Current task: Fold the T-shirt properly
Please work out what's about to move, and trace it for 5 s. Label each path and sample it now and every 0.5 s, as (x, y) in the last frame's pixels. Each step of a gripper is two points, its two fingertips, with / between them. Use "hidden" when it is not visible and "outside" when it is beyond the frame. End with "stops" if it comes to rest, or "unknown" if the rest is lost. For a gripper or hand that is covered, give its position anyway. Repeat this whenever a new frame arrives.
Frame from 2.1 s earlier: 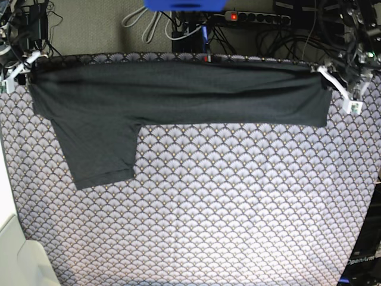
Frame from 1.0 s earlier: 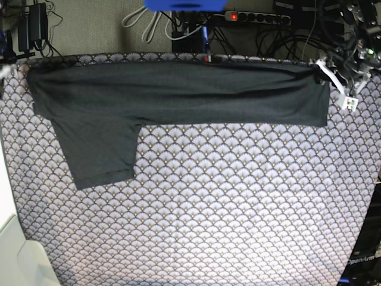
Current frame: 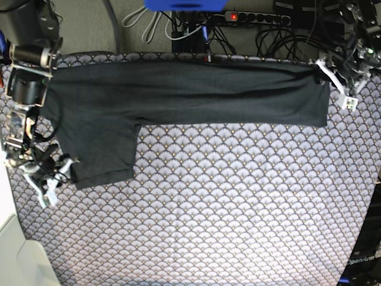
dark grey T-shirt: (166, 105) (166, 105) (166, 105) (166, 105) (166, 105) (166, 105) (166, 104) (167, 101) (171, 96) (177, 93) (180, 91)
robot's right gripper: (75, 178)/(62, 182) (83, 181)/(71, 184) (83, 187)/(71, 188) (83, 185)/(71, 187) (82, 175)/(70, 176) (79, 175)/(75, 175) (70, 171)/(69, 172) (66, 158)/(65, 158) (35, 142)/(34, 142) (17, 120)/(16, 120) (29, 104)/(29, 105)

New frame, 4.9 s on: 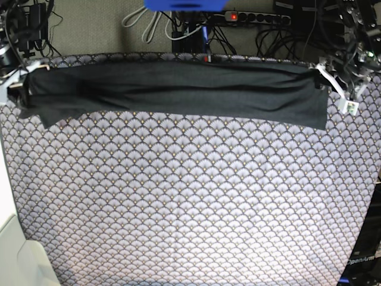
dark grey T-shirt: (180, 91) (180, 91) (180, 90) (180, 90) (180, 90) (180, 90) (179, 90) (179, 90) (174, 89) (155, 89) (141, 89)
robot's left gripper: (333, 89)/(319, 87) (334, 90)/(319, 87) (334, 89)/(319, 87) (333, 90)/(318, 87) (350, 94)/(334, 90) (342, 106)/(318, 103) (331, 96)/(309, 95) (319, 97)/(315, 97) (317, 113)/(315, 113) (231, 121)/(228, 120) (160, 108)/(158, 107)
robot's right gripper: (28, 106)/(27, 106) (31, 95)/(30, 95) (37, 77)/(37, 77) (43, 81)/(42, 81) (51, 82)/(50, 83) (58, 83)/(48, 85) (58, 83)/(49, 85) (58, 83)/(49, 85) (58, 83)/(49, 85) (59, 84)/(49, 86) (58, 87)/(49, 89)

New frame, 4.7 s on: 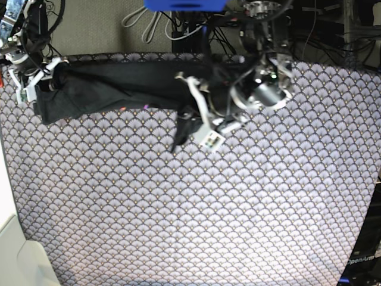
dark grey T-shirt: (146, 89) (136, 89) stops
robot's left gripper: (185, 116)/(183, 114) (147, 108)/(145, 107) (148, 109)/(144, 106) (133, 104)/(127, 98) (199, 118)/(189, 113) (219, 104)/(206, 99) (237, 112)/(224, 108) (238, 112)/(225, 108) (238, 112)/(225, 107) (238, 112)/(225, 108) (245, 113)/(232, 110)
robot's right gripper: (59, 86)/(49, 88) (60, 87)/(50, 89) (60, 88)/(50, 90) (60, 87)/(50, 90) (54, 94)/(44, 97) (46, 102)/(30, 105) (41, 102)/(25, 104) (43, 96)/(20, 99) (45, 96)/(22, 97) (52, 100)/(30, 99) (52, 103)/(32, 101)

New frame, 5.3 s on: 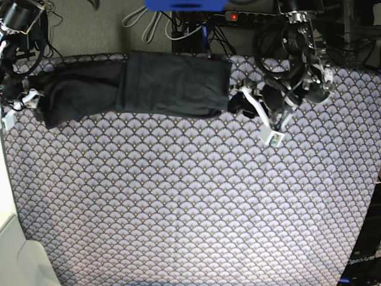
dark grey T-shirt: (133, 88) (136, 87) (140, 87) (144, 87) (151, 88) (159, 88) (170, 87) (179, 87) stops
robot's left gripper: (245, 114)/(232, 110) (249, 115)/(236, 112) (268, 120)/(255, 119) (290, 111)/(277, 111) (328, 107)/(316, 108) (344, 114)/(333, 115) (347, 125)/(335, 127) (346, 126)/(334, 128) (345, 122)/(333, 123) stops
robot's right gripper: (51, 103)/(33, 101) (51, 102)/(49, 102) (58, 102)/(57, 103) (66, 117)/(64, 118) (80, 126)/(78, 126) (88, 119)/(86, 119) (136, 105)/(135, 106) (181, 101)/(179, 101) (212, 95)/(210, 96) (221, 95)/(211, 101) (246, 96)/(234, 109)

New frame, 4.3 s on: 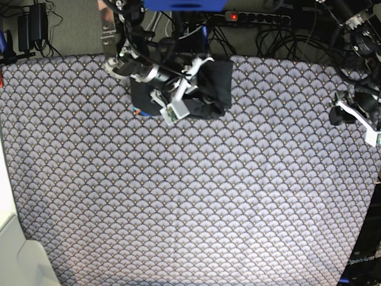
dark grey T-shirt: (181, 87) (181, 87) (181, 87) (182, 87) (182, 87) (182, 87) (181, 87) (181, 87) (180, 87) (176, 90) (174, 96)
robot's left gripper: (345, 121)/(333, 123) (345, 122)/(333, 123) (344, 122)/(333, 123) (340, 122)/(328, 120) (309, 115)/(293, 108) (272, 108)/(256, 99) (246, 100)/(233, 93) (224, 92)/(212, 87) (220, 94)/(209, 92) (208, 102)/(206, 102) (205, 111)/(203, 111)
robot's right gripper: (216, 96)/(214, 98) (245, 90)/(232, 103) (173, 118)/(168, 122) (208, 86)/(203, 90) (203, 87)/(198, 93) (177, 96)/(172, 101) (174, 96)/(170, 101) (171, 95)/(166, 99) (172, 94)/(167, 99) (169, 93)/(164, 98) (166, 94)/(162, 99)

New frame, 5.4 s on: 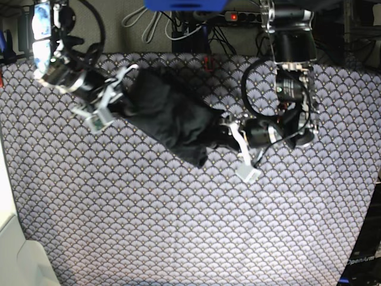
dark grey T-shirt: (170, 116) (160, 117) (151, 120) (146, 122) (147, 123) (147, 124) (145, 124) (146, 125) stops
robot's left gripper: (204, 144)/(202, 142) (171, 151)/(169, 148) (144, 147)/(143, 143) (141, 152)/(140, 148) (149, 152)/(148, 149) (146, 154)/(145, 151) (133, 154)/(133, 150) (147, 184)/(145, 151) (211, 231)/(185, 204) (321, 165)/(320, 165) (340, 142)/(339, 141)
robot's right gripper: (136, 110)/(131, 114) (70, 129)/(64, 131) (46, 130)/(40, 132) (42, 125)/(36, 126) (42, 126)/(36, 127) (43, 122)/(38, 123) (37, 121)/(32, 121) (37, 121)/(32, 121) (44, 121)/(39, 122) (112, 146)/(106, 150) (153, 128)/(149, 132)

